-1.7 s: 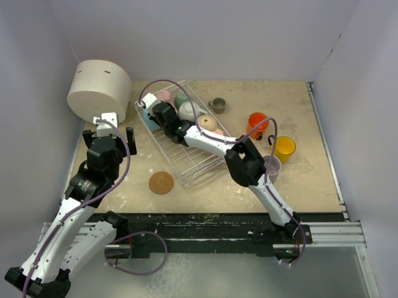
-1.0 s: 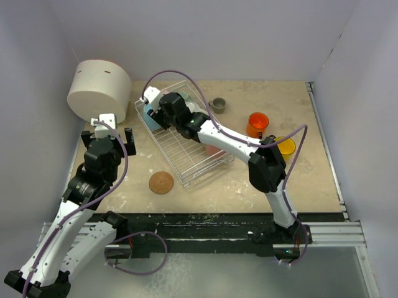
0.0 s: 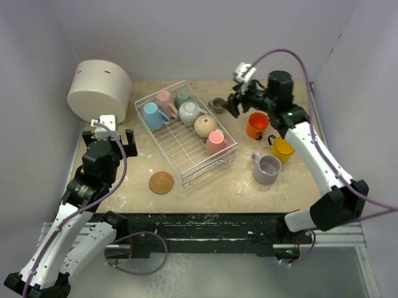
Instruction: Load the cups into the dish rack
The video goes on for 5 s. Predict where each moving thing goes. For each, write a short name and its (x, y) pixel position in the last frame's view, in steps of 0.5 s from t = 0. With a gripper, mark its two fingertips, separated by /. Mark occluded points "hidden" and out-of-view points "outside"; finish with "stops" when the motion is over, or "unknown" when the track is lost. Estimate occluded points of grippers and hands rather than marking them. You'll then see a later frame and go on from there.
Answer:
robot's left gripper: (105, 137)/(131, 136) (112, 136)/(138, 138) (116, 136)/(141, 140) (116, 136)/(141, 140) (116, 137)/(141, 141) (117, 137)/(142, 141) (118, 137)/(143, 141) (118, 137)/(143, 142) (119, 137)/(144, 142) stops
robot's right gripper: (220, 105)/(231, 89) (245, 114)/(258, 101) (252, 111)/(267, 97) (255, 114)/(271, 101) (256, 114)/(272, 101) (256, 114)/(272, 101) (255, 117)/(270, 104) (255, 119)/(271, 106) (256, 118)/(271, 105) (255, 116)/(269, 107) (262, 115)/(272, 111)

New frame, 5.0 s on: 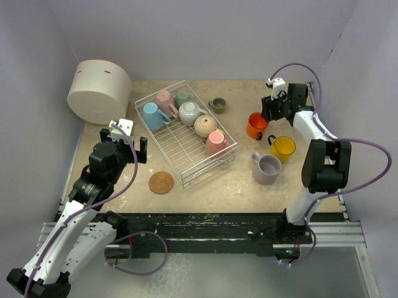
orange mug with black handle: (257, 125) (258, 126) (261, 126) (256, 122) (248, 117) (244, 116) stops
robot's left gripper: (122, 137)/(146, 143) (123, 137)/(147, 143) (125, 137)/(148, 144) (131, 137)/(154, 143) (171, 139)/(178, 144) (193, 146)/(196, 153) (201, 145)/(204, 150) (216, 153)/(220, 156) (239, 142)/(245, 142) (251, 135)/(253, 134) (254, 129)/(254, 129)
robot's right gripper: (262, 116)/(272, 111) (264, 121)/(268, 120) (268, 120)/(268, 120) (275, 102)/(275, 102) (260, 100)/(260, 100) (253, 104)/(253, 104) (252, 106)/(252, 105) (249, 108)/(250, 108) stops

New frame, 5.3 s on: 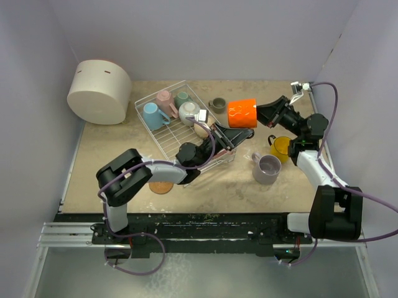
orange mug with black handle: (242, 115) (219, 113) (196, 111) (179, 112) (174, 116) (169, 120) hidden hidden hidden hidden hidden
robot's left gripper: (252, 129)/(252, 129) (235, 121)/(235, 121) (212, 124)/(212, 124) (185, 128)/(186, 127) (177, 131)/(178, 130) (170, 132)/(172, 131) (168, 135)/(170, 134) (169, 138)/(171, 137) (169, 137)/(171, 137) (175, 136)/(177, 135) (178, 135)/(186, 132)
robot's right gripper: (247, 109)/(248, 108) (245, 113)/(249, 107) (245, 115)/(251, 105) stops

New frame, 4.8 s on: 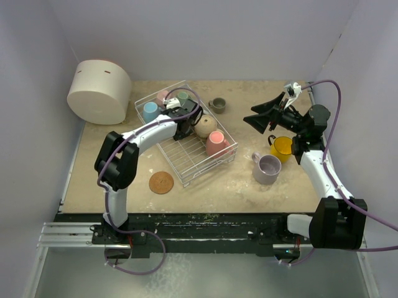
robot's left gripper: (179, 136)/(181, 135) (177, 136)/(192, 130) (177, 133)/(193, 127) (180, 136)/(180, 136) (180, 136)/(180, 136) (190, 126)/(190, 126) (187, 120)/(190, 121) (174, 106)/(194, 111) (167, 113)/(186, 122) (152, 110)/(173, 119) (150, 110)/(170, 117)
robot's right gripper: (244, 117)/(251, 108) (244, 117)/(251, 108) (244, 117)/(251, 108) (244, 118)/(251, 108) (245, 117)/(252, 108) (245, 117)/(252, 108) (245, 117)/(253, 107) (246, 115)/(253, 105) (252, 108)/(263, 94) (277, 122)/(295, 114) (289, 139)/(304, 136)

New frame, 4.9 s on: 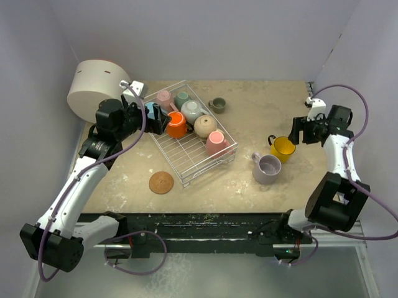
yellow mug with black handle: (282, 148) (282, 148) (285, 150) (287, 150) (292, 142) (294, 123) (285, 112) (274, 111) (261, 126) (257, 137) (255, 141)
robot's left gripper: (150, 110)/(170, 117) (149, 110)/(169, 116) (150, 110)/(169, 116) (150, 111)/(169, 117) (150, 111)/(169, 117) (150, 111)/(169, 117) (156, 109)/(173, 118) (175, 128)/(181, 133) (202, 146)/(201, 148) (229, 154)/(231, 144) (244, 159)/(249, 145)
robot's right gripper: (289, 138)/(305, 135) (290, 147)/(298, 146) (294, 147)/(298, 147) (297, 147)/(298, 147) (302, 139)/(303, 139) (306, 120)/(307, 120) (297, 105)/(298, 105) (284, 101)/(285, 100) (269, 114)/(269, 113) (262, 125)/(263, 124) (259, 129)/(260, 128)

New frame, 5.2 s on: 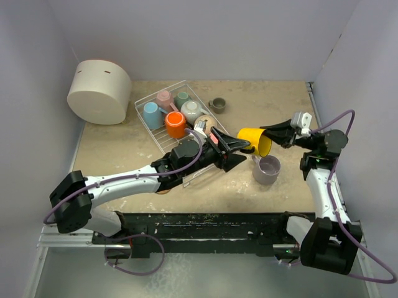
yellow mug with black handle: (254, 142) (254, 138) (249, 132) (239, 123) (231, 117) (217, 117) (203, 117) (193, 122) (184, 129) (177, 135) (179, 133)
robot's left gripper: (246, 156)/(249, 143) (254, 153)/(256, 146) (255, 145)/(255, 143) (243, 138)/(243, 136) (232, 130)/(232, 129) (219, 128)/(219, 126) (205, 130)/(206, 128) (195, 134)/(196, 133) (186, 143)/(188, 141) (177, 148)/(178, 148) (180, 146)/(182, 145)
robot's right gripper: (259, 129)/(259, 128) (259, 128)/(259, 127) (260, 124)/(261, 122) (256, 134)/(261, 118) stops

